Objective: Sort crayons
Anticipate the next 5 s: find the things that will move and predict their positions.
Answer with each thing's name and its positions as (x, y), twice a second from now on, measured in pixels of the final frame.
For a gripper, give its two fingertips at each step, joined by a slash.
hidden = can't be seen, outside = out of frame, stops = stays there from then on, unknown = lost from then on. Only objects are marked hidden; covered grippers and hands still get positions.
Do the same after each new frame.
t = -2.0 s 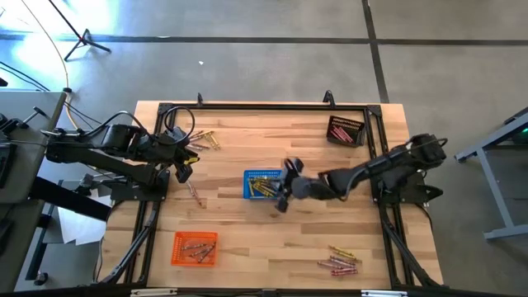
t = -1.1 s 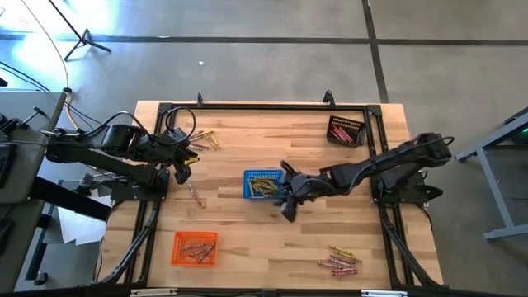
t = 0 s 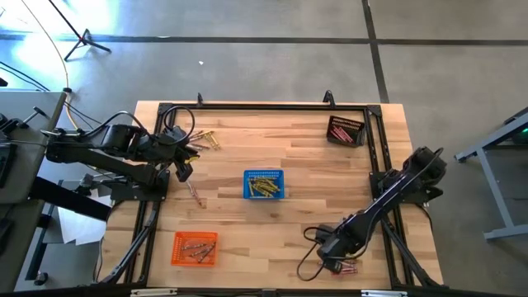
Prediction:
yellow crayon: hidden hidden hidden hidden hidden hidden (356, 207) (359, 198) (360, 191) (361, 186) (362, 183)
robot's left gripper: (198, 153)/(199, 156) (197, 153)/(199, 156) (197, 153)/(199, 156) (197, 153)/(199, 156) (197, 153)/(199, 156) (197, 153)/(199, 155) (197, 152)/(199, 155) (195, 137)/(196, 140) (198, 124)/(200, 127) (200, 122)/(202, 125) (199, 118)/(201, 121)
robot's right gripper: (335, 255)/(337, 251) (338, 260)/(339, 256) (339, 260)/(341, 256) (341, 256)/(342, 252) (335, 252)/(335, 252) (318, 191)/(318, 191) (340, 132)/(340, 131) (339, 112)/(340, 112) (345, 116)/(347, 115) (352, 157)/(357, 154) (351, 173)/(355, 169)

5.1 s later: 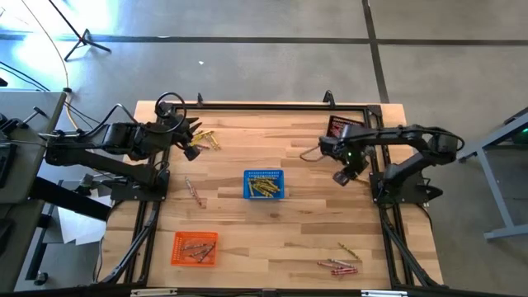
robot's right gripper: (355, 179)/(359, 175) (360, 188)/(364, 184) (354, 182)/(358, 178) (355, 176)/(360, 173) (355, 172)/(358, 170) (354, 166)/(357, 165) (355, 167)/(358, 166) (362, 177)/(366, 176) (361, 176)/(364, 175) (361, 180)/(364, 178) (356, 178)/(356, 177)

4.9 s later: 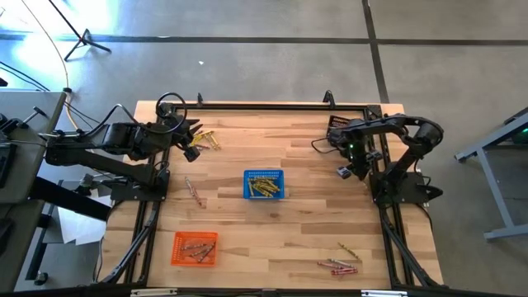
yellow crayon: (363, 180) (313, 167) (283, 160) hidden hidden hidden (261, 187) stops
yellow crayon: (348, 251) (348, 251) (348, 251) (348, 251) (348, 251) hidden hidden hidden hidden hidden (266, 185)
robot's left gripper: (200, 120)/(202, 123) (200, 120)/(202, 123) (201, 123)/(203, 127) (201, 127)/(203, 130) (202, 130)/(204, 134) (205, 128)/(207, 131) (206, 126)/(208, 129) (207, 127)/(209, 129) (213, 130)/(215, 133) (221, 145)/(223, 148) (219, 144)/(220, 147)
robot's right gripper: (360, 180)/(361, 180) (322, 164)/(323, 163) (272, 171)/(272, 171) (260, 182)/(261, 178) (285, 226)/(286, 224) (343, 250)/(344, 246) (346, 249)/(348, 246) (341, 245)/(341, 244) (296, 206)/(296, 205) (262, 162)/(263, 162) (261, 177)/(263, 174)

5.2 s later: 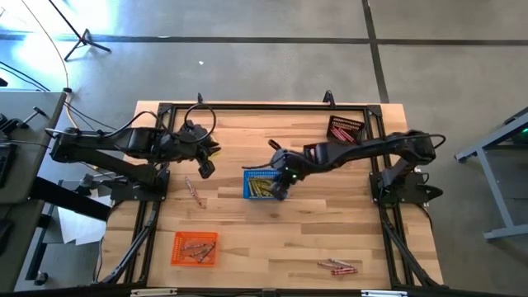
pale orange crayon: (340, 263) hidden hidden hidden hidden hidden hidden (351, 237) (356, 225) (360, 215) (363, 208)
robot's right gripper: (272, 186)/(274, 183) (310, 232)/(311, 228) (326, 263)/(327, 259) (323, 270)/(323, 265) (323, 268)/(322, 263) (318, 263)/(318, 263) (304, 221)/(304, 221) (320, 156)/(320, 155) (335, 124)/(336, 123) (355, 117)/(357, 117) (332, 146)/(338, 145)

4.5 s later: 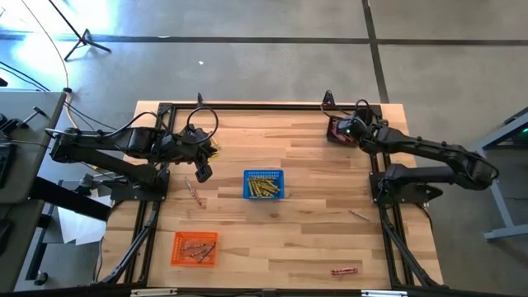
pale orange crayon: (360, 215) (363, 208) (365, 200) (365, 200) (365, 201) (363, 201) (359, 202) hidden hidden hidden (250, 142)
robot's left gripper: (217, 151)/(218, 154) (217, 151)/(218, 154) (217, 151)/(218, 154) (217, 150)/(218, 154) (217, 151)/(218, 154) (217, 151)/(218, 154) (217, 151)/(218, 154) (217, 152)/(218, 155) (217, 152)/(218, 155) (221, 142)/(223, 144) (234, 147)/(235, 150)
robot's right gripper: (355, 117)/(357, 117) (332, 146)/(338, 145) (352, 182)/(358, 179) (360, 194)/(365, 189) (359, 198)/(362, 193) (362, 200)/(363, 198) (356, 199)/(356, 199) (334, 189)/(334, 188) (292, 161)/(292, 161) (259, 141)/(259, 141) (250, 139)/(250, 139)

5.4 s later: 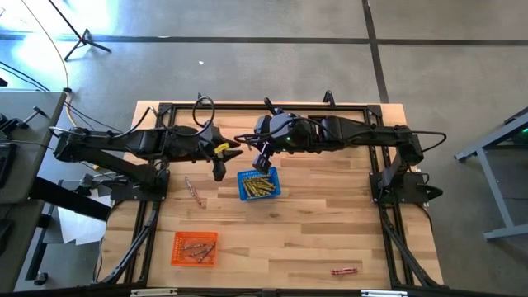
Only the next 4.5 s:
pale orange crayon: (248, 144) (248, 144) (247, 144) hidden hidden hidden (196, 255) (196, 259) stops
robot's left gripper: (241, 145)/(243, 151) (246, 143)/(248, 150) (246, 137)/(249, 145) (248, 142)/(248, 143) (227, 151)/(227, 152) (187, 231)/(187, 231) (185, 251)/(187, 253) (207, 234)/(209, 238) (198, 181)/(202, 183) (207, 185)/(210, 186)
robot's right gripper: (248, 141)/(249, 140) (248, 140)/(248, 140) (245, 138)/(245, 138) (244, 138)/(244, 138) (275, 149)/(278, 143) (286, 177)/(289, 171) (292, 191)/(295, 185) (295, 197)/(296, 191) (293, 185)/(295, 179) (297, 148)/(300, 143)

